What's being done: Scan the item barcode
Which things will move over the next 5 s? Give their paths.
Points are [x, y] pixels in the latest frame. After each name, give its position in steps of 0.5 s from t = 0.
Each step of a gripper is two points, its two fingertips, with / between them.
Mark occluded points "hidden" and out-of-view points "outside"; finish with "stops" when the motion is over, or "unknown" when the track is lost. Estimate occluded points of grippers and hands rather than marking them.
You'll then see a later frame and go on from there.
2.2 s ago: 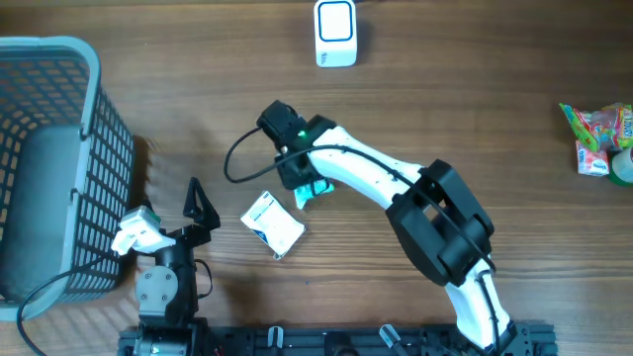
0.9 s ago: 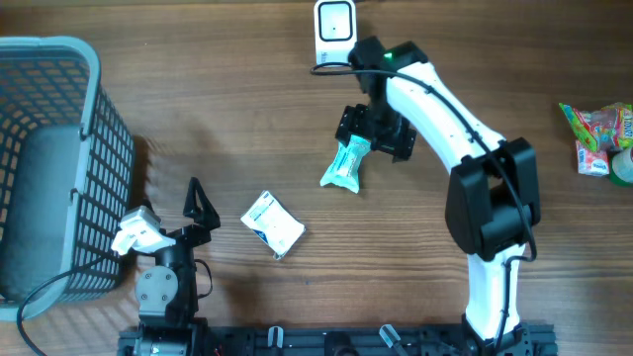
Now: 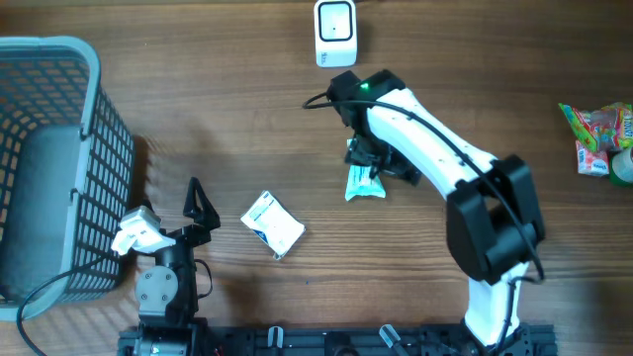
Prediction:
teal wipes packet: [364, 170] [365, 171] [369, 172] [338, 170] [308, 168] [316, 182] [324, 190] stops
robot's right gripper: [372, 164]/[416, 177] [324, 156]/[365, 152] [365, 161]/[373, 161] [368, 164]/[370, 164] [306, 156]/[306, 156] [323, 174]/[334, 182] [319, 182]/[350, 153] [336, 170]/[357, 126] [323, 204]/[333, 158] [330, 202]/[328, 178] [320, 205]/[321, 202]

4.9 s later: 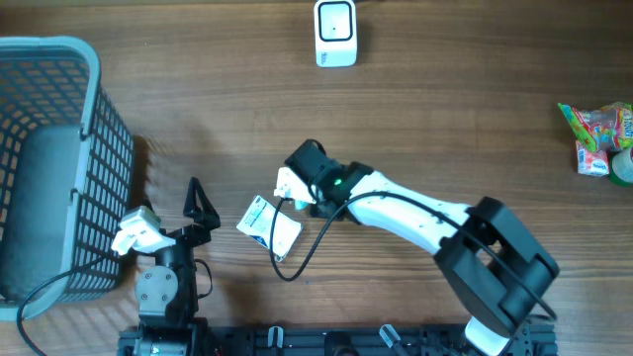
teal wipes packet: [324, 190] [319, 185] [296, 188] [292, 170] [284, 136] [305, 23] [326, 12] [349, 13] [477, 82] [556, 152] hidden
robot's right gripper: [323, 192]/[323, 189] [315, 190]/[316, 188] [295, 193]/[295, 194] [289, 171]/[291, 175] [285, 143]/[284, 144] [304, 18]/[307, 19] [340, 4]/[346, 3] [332, 12]/[338, 11] [508, 78]/[515, 80] [519, 120]/[563, 140] [317, 160]/[348, 152]

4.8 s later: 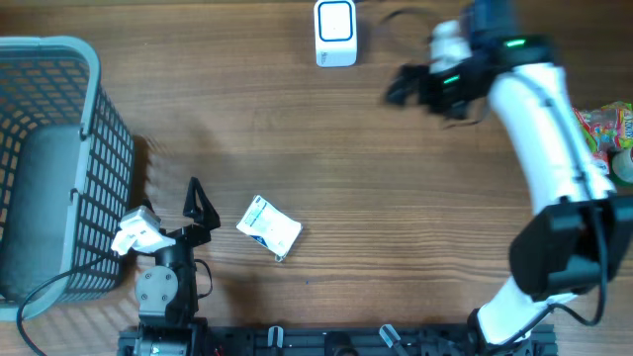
white pouch with blue print: [269, 227] [269, 227] [269, 227] [328, 164] [372, 124] [405, 105] [372, 102] [322, 102] [305, 93] [299, 60] [327, 45]
robot's right gripper: [379, 103]/[420, 111] [278, 222]/[303, 201] [283, 223]/[292, 214] [329, 178]/[329, 178] [380, 130]/[381, 130] [416, 124]/[417, 124] [395, 124]/[395, 124] [330, 110]/[330, 110] [313, 98]/[313, 98] [316, 58]/[316, 58] [341, 66]/[341, 66]

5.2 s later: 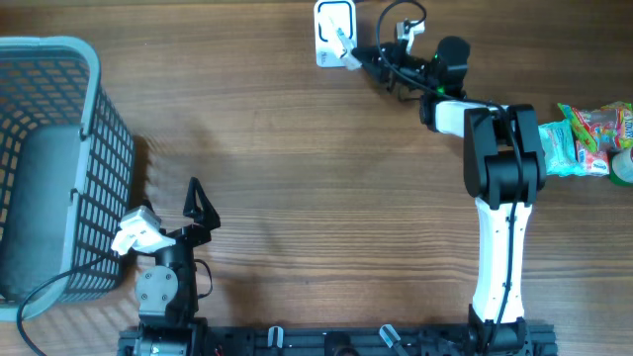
white pouch with blue print: [341, 42] [368, 17] [545, 96] [546, 98] stops
robot's left gripper: [150, 197]/[193, 180] [150, 197]/[193, 180] [150, 197]/[193, 180] [149, 197]/[193, 180] [150, 197]/[193, 180] [150, 197]/[193, 180] [150, 197]/[193, 180] [150, 197]/[193, 180] [150, 197]/[193, 180] [153, 196]/[197, 181] [169, 188]/[221, 188]
robot's right gripper: [353, 53]/[353, 53] [387, 29]/[387, 29] [566, 94]/[567, 94] outside outside [620, 74]/outside [525, 167]/[557, 171] [474, 177]/[522, 184] [468, 180]/[520, 182] stops

